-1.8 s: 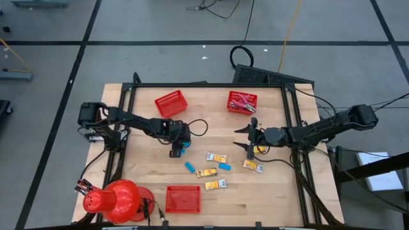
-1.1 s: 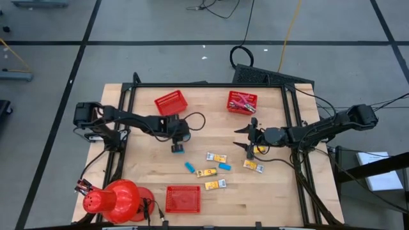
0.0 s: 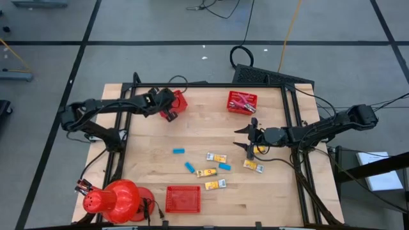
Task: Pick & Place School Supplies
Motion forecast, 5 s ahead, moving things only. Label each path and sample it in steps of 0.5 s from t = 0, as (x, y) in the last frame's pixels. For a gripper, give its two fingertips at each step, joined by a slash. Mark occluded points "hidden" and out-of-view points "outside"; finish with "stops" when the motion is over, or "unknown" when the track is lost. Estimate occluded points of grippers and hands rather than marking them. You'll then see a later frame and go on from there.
blue eraser: (179, 151) (179, 151) (179, 151) (179, 151) (179, 151) (179, 151) (179, 151) (180, 151) (181, 148) (183, 135) (184, 130)
robot's left gripper: (169, 101)/(170, 102) (168, 102)/(172, 107) (175, 107)/(178, 115) (182, 130)/(183, 139) (180, 144)/(181, 152) (176, 148)/(178, 156) (176, 151)/(177, 158) (177, 154)/(178, 156) (185, 148)/(185, 149) (180, 128)/(180, 129) (184, 132)/(184, 133)

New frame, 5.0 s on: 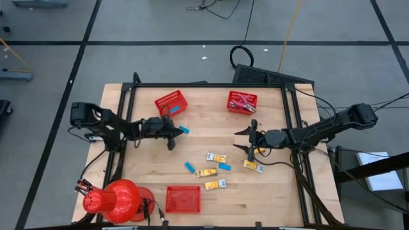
blue eraser: (184, 130) (184, 130) (184, 130) (186, 129) (189, 129) (192, 130) stops
robot's left gripper: (184, 132)/(184, 133) (184, 126)/(185, 132) (181, 128)/(182, 133) (182, 131)/(182, 133) (188, 129)/(188, 131) (192, 123)/(192, 123) (193, 130)/(193, 132) (191, 126)/(192, 133) (192, 126)/(193, 133) (191, 131)/(191, 133) (195, 129)/(195, 130)

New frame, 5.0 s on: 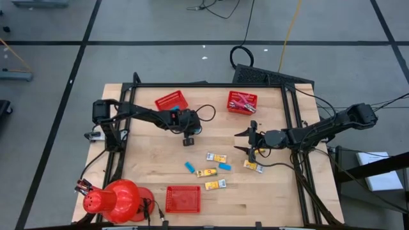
blue eraser: (195, 130) hidden (199, 122) stops
blue eraser: (224, 167) (224, 167) (224, 167) (224, 167) (224, 167) (224, 167) (224, 167) (224, 167) (225, 165) (216, 149) (207, 134)
robot's left gripper: (195, 129)/(195, 130) (195, 121)/(195, 121) (184, 113)/(184, 113) (183, 115)/(183, 115) (188, 117)/(188, 117) (188, 117)/(189, 118) (189, 117)/(189, 117) (189, 116)/(189, 116) (189, 117)/(190, 118) (193, 120)/(193, 122) (196, 123)/(196, 124)
robot's right gripper: (233, 146)/(234, 136) (233, 147)/(234, 137) (233, 148)/(234, 138) (234, 162)/(232, 152) (225, 164)/(224, 154) (230, 171)/(230, 162) (221, 174)/(222, 165) (223, 169)/(224, 167) (222, 167)/(222, 164) (209, 139)/(210, 136) (204, 127)/(205, 124)

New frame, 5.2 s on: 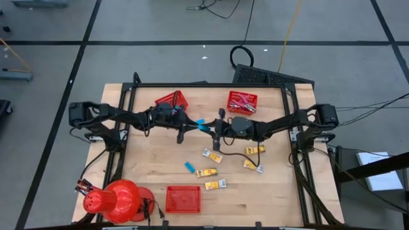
blue eraser: (204, 128) (205, 126) (204, 126) (203, 127) (203, 127) (203, 126) (203, 125) (200, 118) (184, 105) (171, 100) (173, 107)
robot's left gripper: (199, 125)/(199, 127) (200, 124)/(199, 133) (204, 123)/(204, 132) (212, 126)/(211, 135) (211, 128)/(211, 132) (210, 127)/(210, 130) (209, 126)/(209, 129) (207, 121)/(207, 124) (190, 103)/(191, 106) (173, 100)/(175, 102) (171, 103)/(175, 106)
robot's right gripper: (200, 128)/(201, 125) (201, 125)/(202, 123) (200, 126)/(200, 123) (199, 129)/(199, 126) (200, 129)/(200, 127) (200, 129)/(200, 125) (199, 133)/(201, 123) (202, 130)/(204, 119) (215, 149)/(216, 138) (217, 153)/(218, 142) (216, 154)/(218, 143)

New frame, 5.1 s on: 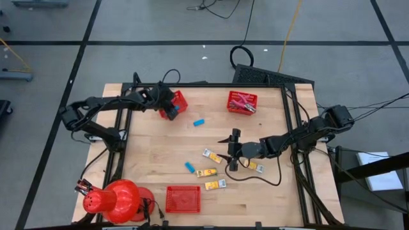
blue eraser: (199, 122) (199, 122) (199, 122) (199, 122) (199, 122) (200, 122) (200, 121) (203, 122) (207, 122) (208, 123) hidden
robot's left gripper: (172, 103)/(175, 107) (184, 104)/(187, 110) (192, 118)/(194, 124) (197, 117)/(199, 124) (197, 117)/(200, 124) (197, 119)/(199, 125) (198, 122)/(198, 123) (199, 119)/(199, 120) (199, 118)/(199, 118) (203, 118)/(202, 125) (207, 117)/(204, 123)

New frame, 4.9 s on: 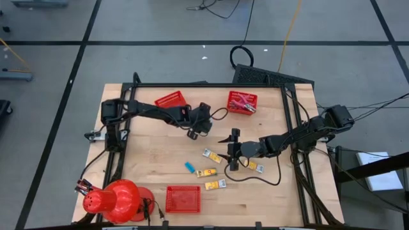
robot's left gripper: (208, 118)/(205, 124) (209, 118)/(206, 124) (210, 118)/(207, 123) (206, 120)/(206, 121) (206, 118)/(206, 118) (201, 111)/(201, 111) (203, 117)/(203, 119) (202, 114)/(201, 121) (201, 117)/(200, 119) (200, 115)/(200, 115) (198, 110)/(198, 110)

